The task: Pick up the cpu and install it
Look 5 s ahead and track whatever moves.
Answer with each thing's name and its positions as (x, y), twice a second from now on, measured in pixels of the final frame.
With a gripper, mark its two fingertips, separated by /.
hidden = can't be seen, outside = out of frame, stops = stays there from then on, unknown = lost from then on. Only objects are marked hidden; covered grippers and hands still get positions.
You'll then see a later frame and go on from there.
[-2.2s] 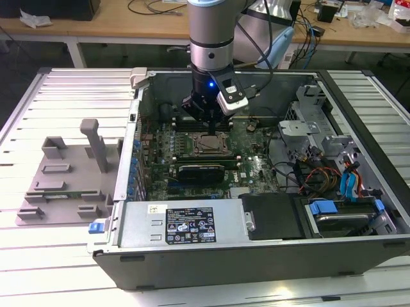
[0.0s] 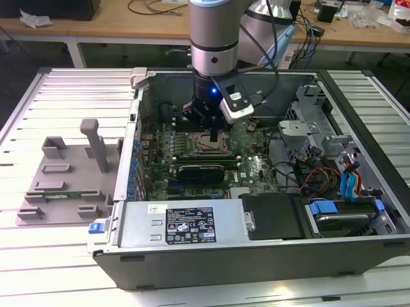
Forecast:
gripper: (214, 141)/(214, 141) (215, 145)/(215, 145) (214, 146)/(214, 146) (212, 146)/(211, 146) (210, 148)/(210, 148) (208, 148)/(208, 148) (208, 148)/(207, 148) (206, 149)/(206, 149) (205, 149)/(205, 149) (202, 151)/(202, 151) (201, 151)/(201, 151)

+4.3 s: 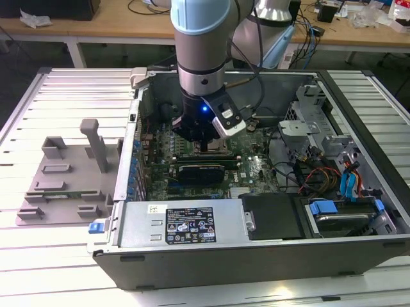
gripper: (204, 150)/(203, 150) (202, 152)/(201, 152) (200, 152)/(199, 152) (197, 152)/(197, 152) (196, 153)/(196, 153) stops

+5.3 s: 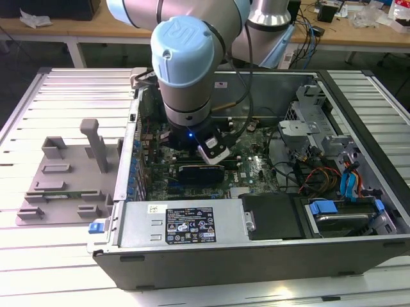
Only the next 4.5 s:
gripper: (193, 154)/(193, 154) (193, 154)/(192, 154) (193, 154)/(192, 154) (192, 154)/(192, 154) (192, 154)/(192, 154) (192, 146)/(192, 146) (193, 143)/(193, 143) (204, 141)/(204, 141) (211, 138)/(210, 138) (211, 138)/(211, 138)

